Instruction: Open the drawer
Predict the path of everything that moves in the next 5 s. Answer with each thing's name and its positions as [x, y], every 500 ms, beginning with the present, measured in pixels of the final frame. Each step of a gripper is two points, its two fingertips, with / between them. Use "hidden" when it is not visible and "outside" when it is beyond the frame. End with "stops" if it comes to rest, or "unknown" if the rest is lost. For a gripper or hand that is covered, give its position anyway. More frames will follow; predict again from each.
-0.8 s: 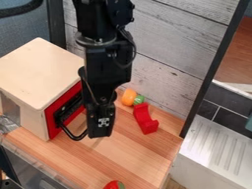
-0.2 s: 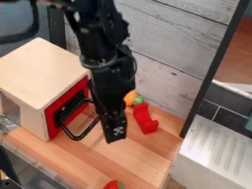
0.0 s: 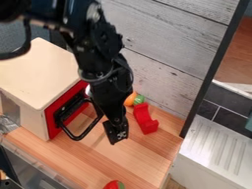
wooden drawer with red front: [49, 97] [49, 97] [49, 97] [49, 97] [49, 97] [49, 97] [49, 97] [53, 99] [60, 104] [68, 109] [78, 115]
black robot gripper: [113, 144]/[98, 114] [116, 141]/[96, 115] [115, 137]/[94, 113] [114, 134]/[93, 112] [112, 143]/[91, 122] [110, 137]/[91, 116] [110, 139]/[90, 120] [112, 141]/[95, 125] [114, 141]/[103, 132] [119, 143]/[112, 139] [131, 150]/[122, 146]

